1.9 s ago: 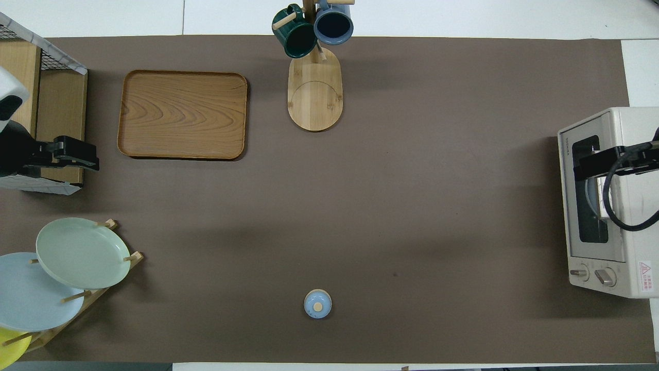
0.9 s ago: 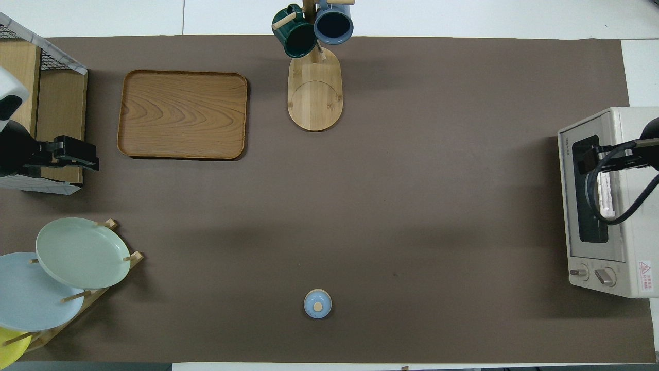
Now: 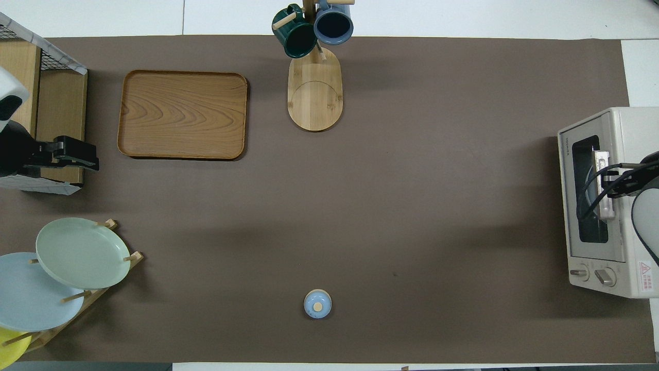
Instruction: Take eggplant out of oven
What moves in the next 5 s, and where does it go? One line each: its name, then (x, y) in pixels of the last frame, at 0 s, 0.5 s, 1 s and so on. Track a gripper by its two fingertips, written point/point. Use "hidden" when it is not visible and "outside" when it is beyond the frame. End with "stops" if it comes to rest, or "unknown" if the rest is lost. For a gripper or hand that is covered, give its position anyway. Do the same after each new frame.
toaster oven door: (590, 187) (590, 187) (589, 187) (571, 188) (548, 191) (536, 193) stops
light blue plate: (620, 185) (620, 185) (620, 185) (620, 185) hidden hidden hidden hidden hidden (583, 182) (576, 176)
robot's right gripper: (613, 192)/(612, 192) (613, 195)/(612, 194) (609, 194)/(608, 194) (572, 192)/(571, 192) (518, 184)/(517, 184) (495, 187)/(495, 187) (494, 184)/(494, 184) (488, 173)/(481, 173) (546, 179)/(518, 180) (548, 184)/(528, 186) (531, 183)/(529, 184)

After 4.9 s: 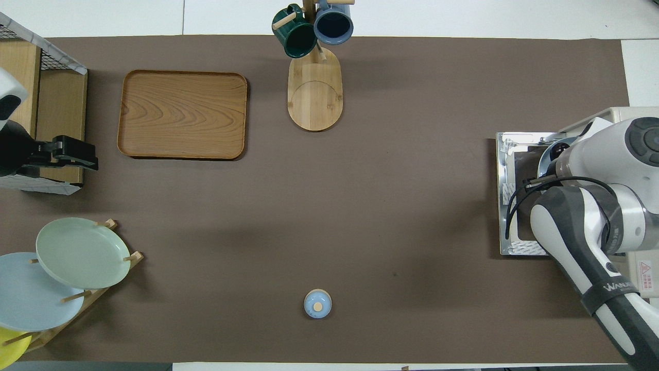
light blue plate: (576, 176) hidden hidden (377, 187) (328, 186) (320, 192) stops
dark purple eggplant: (575, 176) hidden hidden (380, 181) hidden hidden (322, 194) stops
robot's left gripper: (90, 163)/(34, 170) (90, 162)/(34, 169) (81, 155)/(24, 164) (78, 146)/(23, 154) (77, 140)/(22, 150) (87, 136)/(33, 148) (175, 138)/(126, 154) (293, 147)/(257, 173) (331, 168)/(304, 194) (333, 173)/(310, 200) (334, 175)/(312, 202)
robot's right gripper: (539, 185)/(536, 185) (479, 180)/(478, 181) (398, 189)/(397, 190) (307, 189)/(306, 190) (286, 197)/(283, 197) (306, 181)/(294, 180) (415, 164)/(415, 164) (453, 176)/(452, 176) (467, 180)/(467, 180) (470, 183)/(470, 183) (475, 185)/(474, 185)

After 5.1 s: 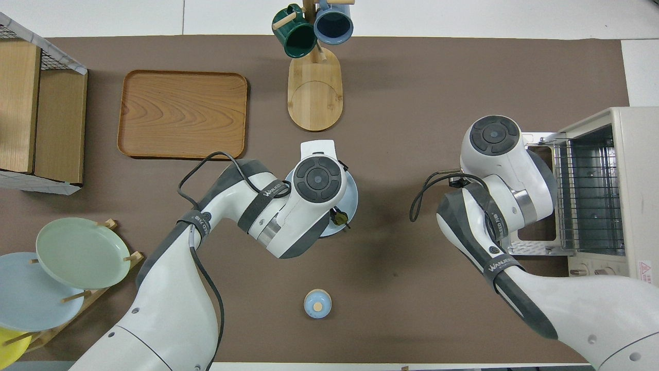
toaster oven door: (533, 194) (533, 194) (533, 194) (534, 193) (534, 193) (576, 187) (583, 187) (589, 187) stops
dark purple eggplant: (322, 194) (322, 193) (321, 179) (256, 143) (192, 110) (190, 107) (193, 112) stops
robot's left gripper: (334, 176)/(313, 202) (324, 180)/(315, 191) (305, 159)/(296, 169) (220, 113)/(208, 120) (195, 98)/(182, 101) (195, 99)/(183, 100) (199, 106)/(186, 106) (201, 106)/(175, 107) (178, 100)/(137, 102) (135, 113)/(85, 117) (123, 160)/(68, 166)
robot's right gripper: (476, 186)/(476, 186) (484, 189)/(484, 189) (491, 189)/(490, 189) (495, 188)/(494, 188) (516, 183)/(516, 183) (571, 180)/(570, 180) (604, 189)/(604, 189) (583, 182)/(582, 182) (591, 183)/(586, 183) (616, 175)/(570, 178) (619, 168)/(565, 173)

